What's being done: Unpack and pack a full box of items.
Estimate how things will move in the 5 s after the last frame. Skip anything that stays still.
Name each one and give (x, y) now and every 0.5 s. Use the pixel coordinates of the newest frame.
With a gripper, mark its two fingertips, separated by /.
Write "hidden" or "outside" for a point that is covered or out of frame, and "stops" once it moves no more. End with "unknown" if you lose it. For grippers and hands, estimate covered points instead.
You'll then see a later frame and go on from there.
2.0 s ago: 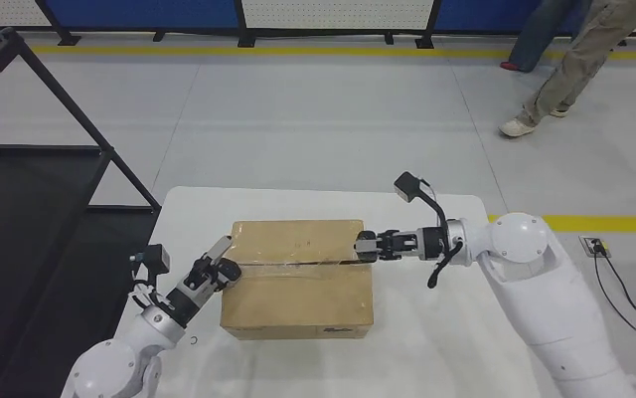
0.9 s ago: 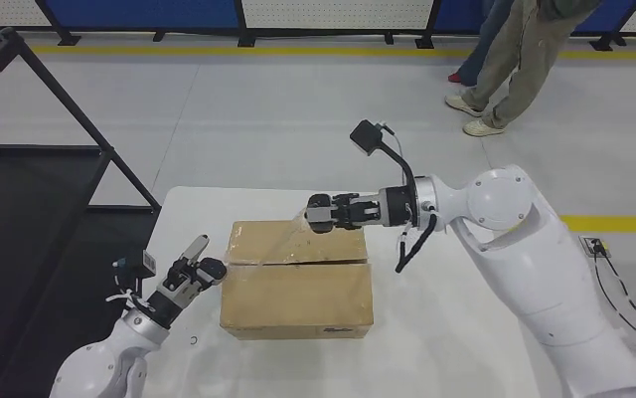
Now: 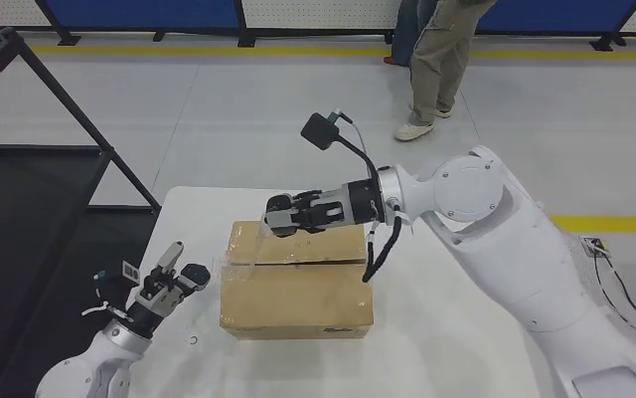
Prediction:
brown cardboard box: (297, 280) (297, 280) (297, 280) (297, 280) (297, 280) (297, 280) (298, 280) (302, 280) (305, 280) (309, 281) (311, 282)
clear packing tape strip: (249, 253) (265, 251) (283, 255) (293, 261) (296, 261) (296, 260) (300, 260) (304, 260) (307, 264) (310, 268) (311, 269)
robot's left gripper: (203, 270)/(177, 243) (220, 259)/(196, 235) (245, 260)/(237, 230) (248, 260)/(243, 228) (247, 257)/(239, 224) (248, 253)/(239, 218) (250, 254)/(242, 218) (251, 254)/(244, 217) (252, 254)/(245, 218) stops
robot's right gripper: (266, 219)/(266, 219) (297, 214)/(297, 214) (332, 223)/(332, 223) (350, 237)/(351, 237) (361, 242)/(361, 242) (361, 243)/(361, 243) (370, 242)/(370, 242) (374, 247)/(374, 247) (377, 257)/(377, 257) (380, 263)/(380, 263) (373, 261)/(398, 260)

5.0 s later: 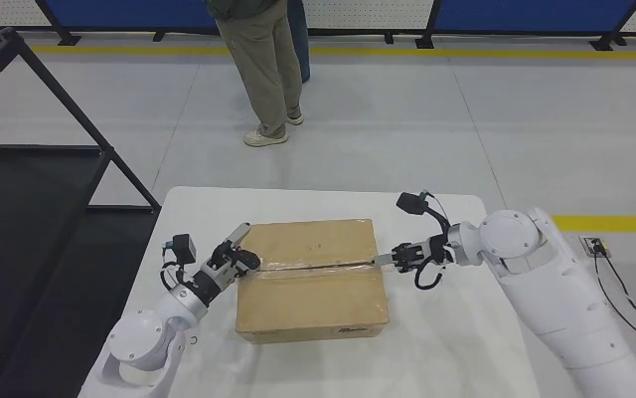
robot's left gripper: (253, 258)/(246, 223) (255, 259)/(248, 225) (257, 262)/(249, 229) (257, 263)/(249, 230) (257, 263)/(249, 230) (253, 264)/(244, 231) (248, 264)/(236, 232) (248, 263)/(236, 231) (250, 262)/(240, 230) (251, 263)/(243, 231) (247, 260)/(236, 228)
robot's right gripper: (373, 261)/(398, 260) (389, 216)/(407, 221) (365, 232)/(369, 232) (332, 253)/(333, 253) (326, 270)/(326, 270) (304, 274)/(304, 274) (278, 276)/(278, 276) (307, 265)/(307, 265) (344, 263)/(344, 263) (377, 260)/(377, 260) (378, 261)/(378, 261)

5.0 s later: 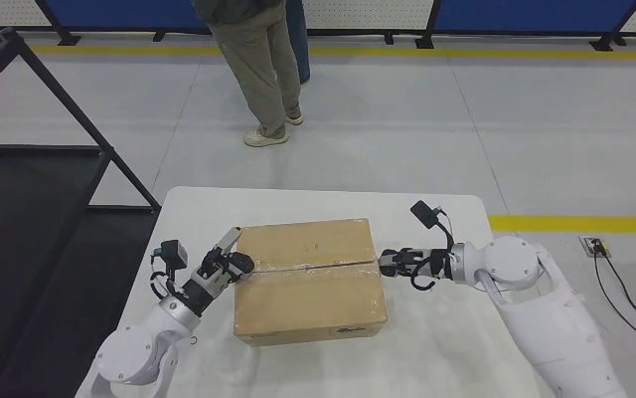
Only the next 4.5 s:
robot's left gripper: (247, 260)/(236, 228) (219, 253)/(197, 221) (204, 251)/(176, 219) (196, 256)/(165, 225) (190, 261)/(158, 231) (175, 265)/(136, 237) (164, 267)/(122, 240) (162, 267)/(119, 239) (169, 264)/(127, 236) (192, 247)/(158, 214)
robot's right gripper: (378, 261)/(378, 261) (374, 261)/(374, 261) (361, 249)/(362, 249) (317, 272)/(317, 272) (279, 274)/(279, 274) (251, 273)/(252, 273) (231, 273)/(232, 273) (219, 276)/(219, 276) (225, 223)/(225, 223) (322, 156)/(323, 156)

